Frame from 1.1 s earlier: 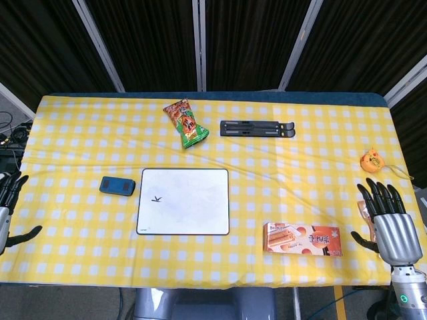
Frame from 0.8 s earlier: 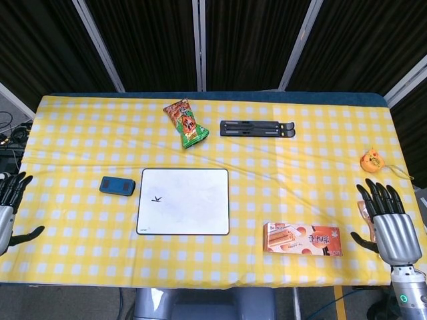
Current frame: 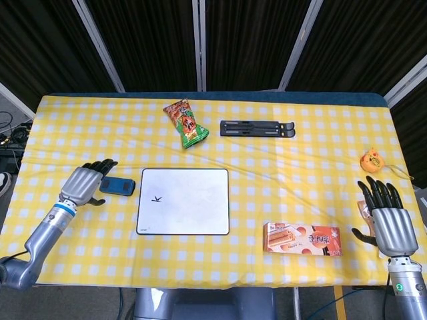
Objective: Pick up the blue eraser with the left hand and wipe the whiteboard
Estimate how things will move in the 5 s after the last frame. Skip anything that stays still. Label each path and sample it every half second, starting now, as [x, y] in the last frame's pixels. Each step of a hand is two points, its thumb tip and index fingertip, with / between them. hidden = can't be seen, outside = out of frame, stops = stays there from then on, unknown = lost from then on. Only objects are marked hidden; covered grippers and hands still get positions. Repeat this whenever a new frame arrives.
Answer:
blue eraser: [117, 186] [117, 186] [116, 186] [139, 185] [163, 193] [171, 205] [163, 201] [160, 196] [168, 207] [151, 193] [158, 202]
left robot hand: [105, 201]/[117, 163] [111, 196]/[123, 167] [113, 195]/[122, 175] [135, 194]/[146, 175] [159, 202]/[170, 182] [167, 215]/[178, 196] [161, 211]/[170, 191] [157, 206]/[166, 186] [165, 217]/[175, 197] [149, 203]/[156, 183] [155, 212]/[165, 192]
right robot hand: [352, 229]/[358, 181] [354, 229]/[360, 181] [356, 229]/[362, 181] [355, 229]/[361, 182] [359, 230]/[367, 182] stops

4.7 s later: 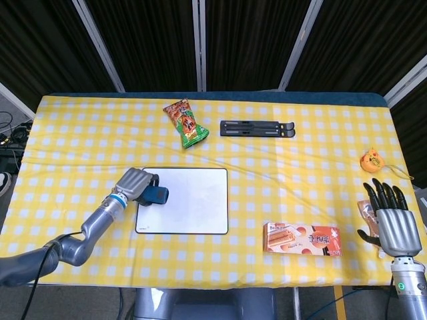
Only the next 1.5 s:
blue eraser: [151, 194] [164, 207] [136, 190] [116, 189]
left robot hand: [148, 204]/[157, 184] [160, 217]/[170, 197] [134, 200]/[141, 180] [111, 198]/[122, 165]

